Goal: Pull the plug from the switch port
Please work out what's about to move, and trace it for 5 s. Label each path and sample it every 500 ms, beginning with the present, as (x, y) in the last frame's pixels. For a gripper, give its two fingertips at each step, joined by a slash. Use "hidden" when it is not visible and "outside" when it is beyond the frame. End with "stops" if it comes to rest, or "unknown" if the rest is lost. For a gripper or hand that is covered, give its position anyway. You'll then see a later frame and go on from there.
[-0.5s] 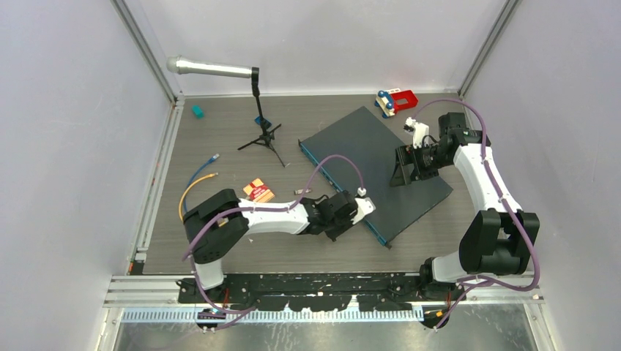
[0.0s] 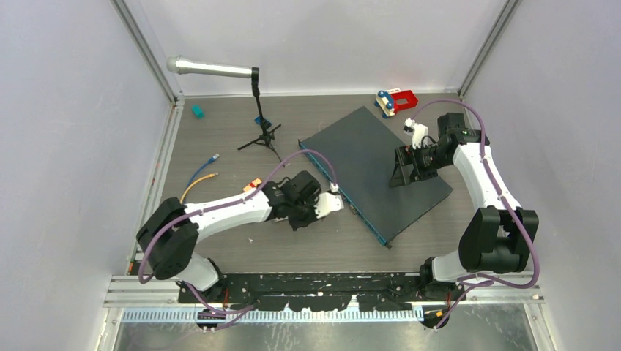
left gripper: (295, 230)/(312, 222) (299, 228)/(316, 220) (303, 226)/(319, 218) (308, 224)/(323, 216) (312, 222)/(327, 214) (316, 220)/(330, 212) (321, 218)/(334, 210) (325, 216)/(337, 208) (329, 214)/(341, 207) (333, 211)/(344, 205) (338, 209)/(348, 203)

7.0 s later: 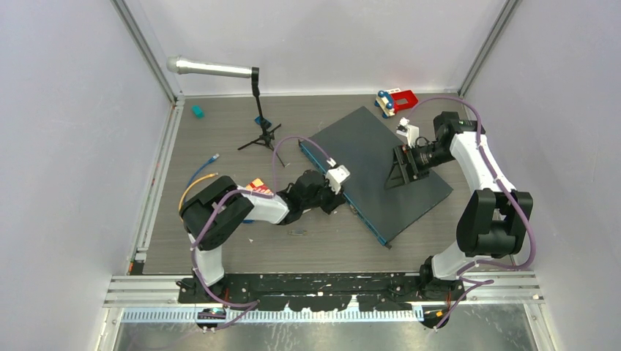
left gripper: (330, 213)/(345, 202) (328, 216)/(344, 205) (327, 219)/(343, 207) (328, 220)/(344, 209) (329, 221)/(345, 211) (330, 222)/(346, 212) (331, 223)/(347, 214) (332, 221)/(347, 214) (334, 214)/(345, 209) (336, 207)/(343, 204) (339, 204)/(343, 200)

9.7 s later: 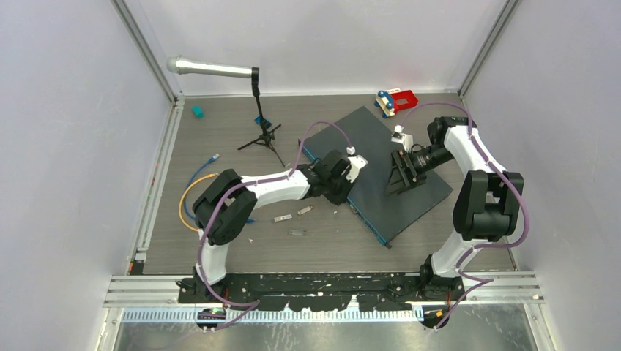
left gripper: (339, 205)/(347, 199) (340, 203)/(347, 199) (341, 203)/(347, 200) (339, 205)/(347, 201) (336, 209)/(346, 203) (337, 208)/(347, 201) (337, 208)/(347, 201) (337, 209)/(347, 201) (334, 212)/(345, 201) (331, 216)/(343, 203) (328, 216)/(343, 202)

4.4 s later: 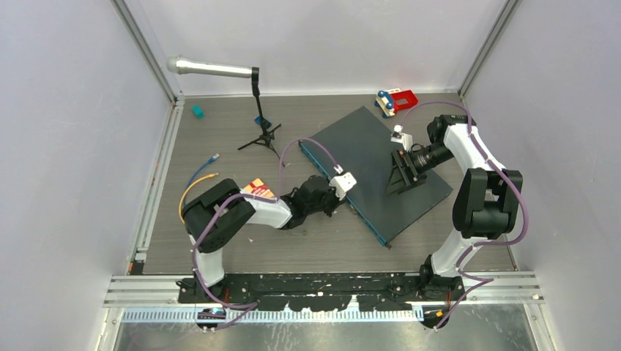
left gripper: (331, 216)/(343, 203) (328, 216)/(343, 202) (327, 216)/(344, 202) (330, 214)/(344, 202) (330, 214)/(343, 202) (329, 217)/(342, 206) (329, 220)/(342, 210) (334, 217)/(344, 207) (339, 213)/(347, 204) (343, 208)/(349, 201) (337, 203)/(344, 197)

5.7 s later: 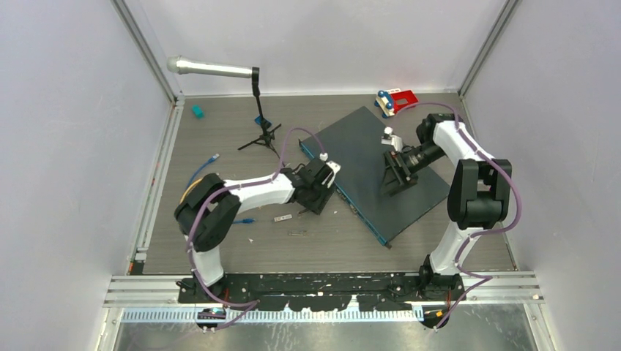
left gripper: (318, 214)/(331, 196) (310, 219)/(331, 196) (305, 210)/(325, 187) (296, 198)/(313, 172) (285, 190)/(299, 161) stops
right gripper: (382, 193)/(385, 158) (367, 183)/(367, 149) (362, 180)/(357, 149) (352, 192)/(339, 166) (346, 195)/(328, 174) (347, 195)/(333, 177) (347, 196)/(335, 182) (346, 197)/(336, 186) stops

